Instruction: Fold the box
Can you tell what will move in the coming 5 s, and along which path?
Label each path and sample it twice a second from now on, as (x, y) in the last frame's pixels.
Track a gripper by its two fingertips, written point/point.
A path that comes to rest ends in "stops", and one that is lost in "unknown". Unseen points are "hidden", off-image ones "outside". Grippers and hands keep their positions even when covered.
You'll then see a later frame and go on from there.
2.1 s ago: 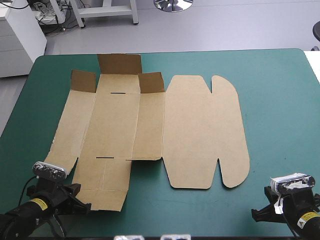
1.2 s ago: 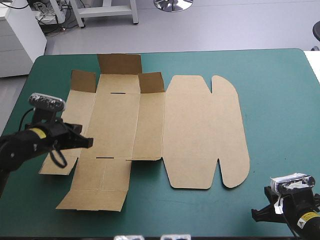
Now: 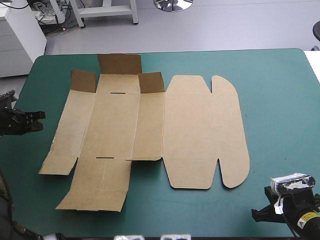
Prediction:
brown cardboard box: (147, 131) (147, 131) (147, 131) (147, 131) (147, 131) (148, 131) (148, 136) (152, 141) (165, 144) (176, 147) (183, 148)
left gripper: (43, 125)/(42, 129) (50, 132)/(40, 137) (59, 136)/(46, 144) (65, 133)/(55, 141) (72, 130)/(64, 137) (77, 131)/(74, 134) (79, 128)/(77, 130) (90, 108)/(88, 107) (113, 94)/(111, 91) (142, 88)/(141, 85) (154, 89)/(153, 85)

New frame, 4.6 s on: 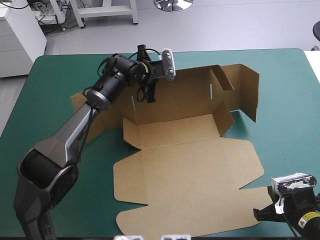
brown cardboard box: (178, 147) (184, 148) (191, 149) (198, 150) (205, 151) (207, 151) (207, 151) (207, 151) (206, 152) stops
left gripper: (146, 88)/(146, 84) (156, 89)/(155, 86) (165, 91)/(165, 87) (175, 92)/(174, 89) (182, 91)/(182, 88) (184, 91)/(184, 88) (185, 91)/(185, 88) (185, 91)/(185, 88) (184, 91)/(184, 88) (182, 91)/(182, 88) (186, 91)/(186, 88)
right gripper: (269, 187)/(295, 184) (269, 187)/(295, 184) (269, 187)/(295, 184) (269, 187)/(296, 183) (289, 164)/(312, 162) (287, 111)/(310, 109) (268, 60)/(295, 57) (260, 70)/(281, 68) (256, 80)/(274, 79) (256, 89)/(268, 89) (249, 100)/(253, 100)

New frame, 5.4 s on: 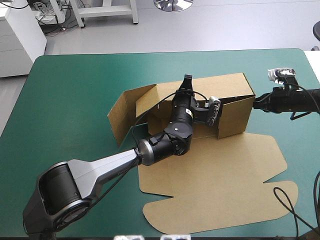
brown cardboard box: (204, 152) (197, 153) (196, 154) (197, 154) (202, 152) (205, 151) (206, 150) (207, 149) (206, 148) (200, 142) (199, 140)
left gripper: (186, 91)/(186, 88) (185, 91)/(185, 88) (185, 92)/(185, 88) (185, 92)/(185, 88) (184, 92)/(184, 88) (185, 93)/(185, 86) (189, 97)/(187, 83) (195, 100)/(190, 85) (203, 103)/(201, 88) (213, 104)/(207, 94) (213, 99)/(197, 87)
right gripper: (251, 105)/(254, 104) (249, 113)/(249, 110) (249, 117)/(249, 114) (246, 114)/(249, 112) (242, 107)/(249, 106) (240, 102)/(248, 102) (241, 101)/(245, 101) (241, 101)/(245, 101) (240, 99)/(244, 99) (237, 92)/(241, 92) (238, 91)/(242, 91)

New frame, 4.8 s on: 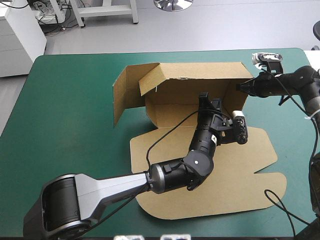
brown cardboard box: (199, 140) (199, 141) (196, 150) (184, 156) (169, 165) (166, 166) (167, 164) (167, 164) (167, 163) (170, 161) (180, 151)
left gripper: (215, 103)/(204, 93) (205, 92)/(184, 77) (102, 56)/(118, 56) (36, 54)/(67, 57) (13, 66)/(44, 67) (12, 69)/(42, 69) (18, 70)/(48, 70) (23, 74)/(52, 75) (25, 77)/(54, 78) (25, 78)/(52, 80) (23, 78)/(43, 79)
right gripper: (238, 91)/(242, 91) (237, 92)/(241, 92) (231, 95)/(235, 95) (221, 95)/(225, 95) (209, 105)/(213, 105) (201, 104)/(205, 104) (198, 91)/(208, 91) (203, 71)/(220, 70) (204, 87)/(216, 86) (204, 112)/(210, 110) (216, 99)/(221, 98)

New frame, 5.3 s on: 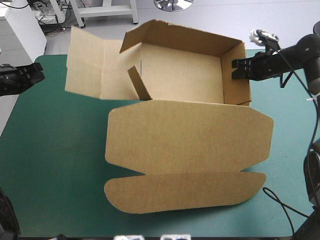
brown cardboard box: (178, 119) (179, 111) (182, 112) (176, 115) (169, 119) (163, 120) (155, 126) (142, 138) (141, 145) (155, 156) (163, 163)
left gripper: (39, 67)/(44, 76) (92, 60)/(92, 65) (114, 64)/(114, 68) (113, 65)/(113, 69) (112, 67)/(112, 71) (113, 69)/(111, 74) (112, 77)/(103, 83) (101, 93)/(90, 96) (97, 99)/(91, 99) (113, 112)/(108, 113) (122, 120)/(115, 120)
right gripper: (232, 74)/(237, 76) (236, 65)/(240, 67) (228, 64)/(232, 66) (216, 65)/(221, 67) (205, 67)/(210, 68) (199, 68)/(204, 69) (190, 74)/(194, 74) (177, 85)/(182, 85) (181, 94)/(186, 94) (193, 106)/(198, 106) (197, 113)/(202, 113)

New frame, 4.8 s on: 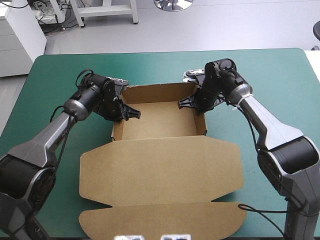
brown cardboard box: (162, 163) (164, 163) (165, 164) (166, 164) (166, 164) (166, 164) (166, 164) (165, 165) (221, 147) (252, 146) (269, 154)
left gripper: (121, 121)/(115, 121) (126, 117)/(114, 117) (131, 113)/(113, 113) (116, 99)/(105, 100) (86, 80)/(94, 82) (56, 61)/(83, 64) (48, 146)/(73, 150) (30, 180)/(58, 181) stops
right gripper: (197, 113)/(202, 113) (197, 113)/(203, 113) (196, 113)/(205, 113) (195, 109)/(206, 107) (194, 100)/(207, 99) (193, 92)/(208, 90) (193, 100)/(207, 98) (197, 105)/(201, 104) (258, 87)/(263, 87) outside outside

